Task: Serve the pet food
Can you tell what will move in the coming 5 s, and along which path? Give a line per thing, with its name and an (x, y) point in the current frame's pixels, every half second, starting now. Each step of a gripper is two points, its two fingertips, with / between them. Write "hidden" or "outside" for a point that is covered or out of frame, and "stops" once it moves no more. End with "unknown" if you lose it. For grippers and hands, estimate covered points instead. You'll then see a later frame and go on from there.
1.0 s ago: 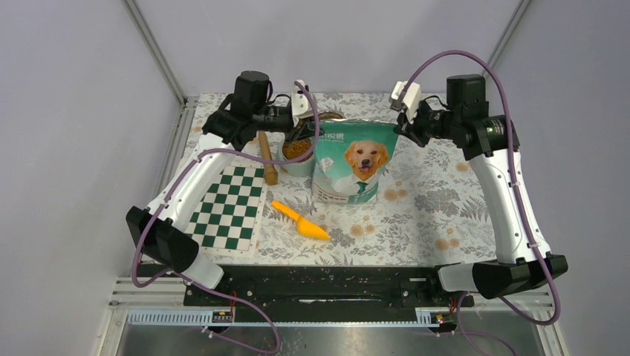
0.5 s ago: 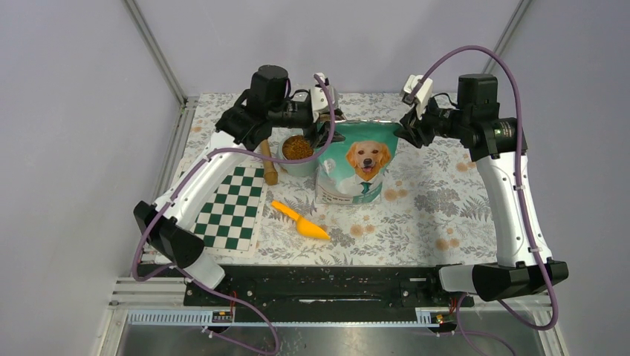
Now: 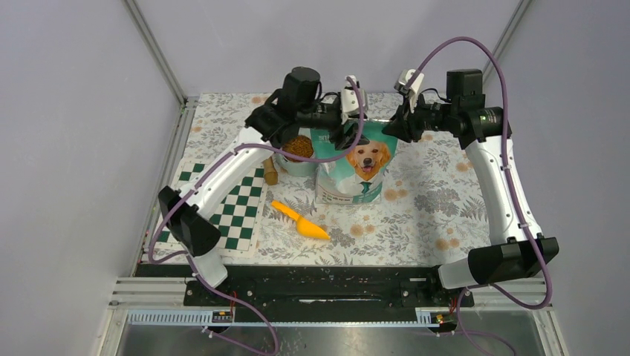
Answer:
robot's left gripper: (367, 119)/(370, 141) (377, 110)/(381, 128) (385, 128)/(386, 135) (382, 129)/(382, 130) (367, 125)/(367, 126) (352, 125)/(352, 125) (323, 125)/(323, 125) (262, 121)/(263, 121) (295, 113)/(304, 137) (348, 106)/(354, 134) (372, 120)/(373, 128)
robot's right gripper: (383, 131)/(385, 126) (384, 130)/(384, 130) (387, 135)/(387, 135) (388, 130)/(388, 130) (383, 125)/(383, 125) (385, 125)/(385, 125) (385, 126)/(385, 126) (394, 131)/(395, 131) (386, 133)/(402, 108) (379, 129)/(389, 111) (381, 129)/(383, 125)

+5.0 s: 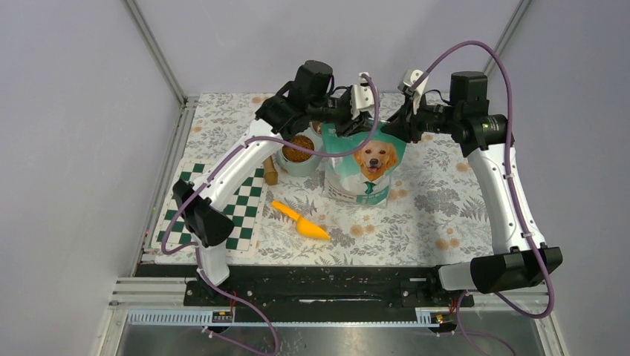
teal dog food bag: (361, 162) (361, 163) (360, 164) (361, 165) (349, 162) (328, 156) (328, 156) (347, 150) (370, 142) (389, 135) (395, 133)
wooden pestle: (268, 159) (268, 159) (268, 159) (268, 159) (264, 160) (255, 162) (255, 162) (258, 160) stops
robot's left gripper: (372, 120)/(373, 128) (369, 128)/(369, 128) (351, 126)/(351, 127) (332, 126)/(332, 126) (301, 126)/(301, 126) (267, 105)/(280, 129) (260, 102)/(281, 123) (237, 98)/(268, 112) (216, 119)/(248, 109) (218, 144)/(248, 131) (218, 164)/(248, 151)
robot's right gripper: (381, 129)/(383, 125) (384, 129)/(384, 129) (380, 129)/(380, 129) (382, 133)/(382, 133) (391, 137)/(393, 132) (392, 139)/(405, 117) (359, 133)/(370, 112) (347, 124)/(349, 121) (385, 113)/(385, 113) (421, 109)/(421, 109) (425, 100)/(453, 93)

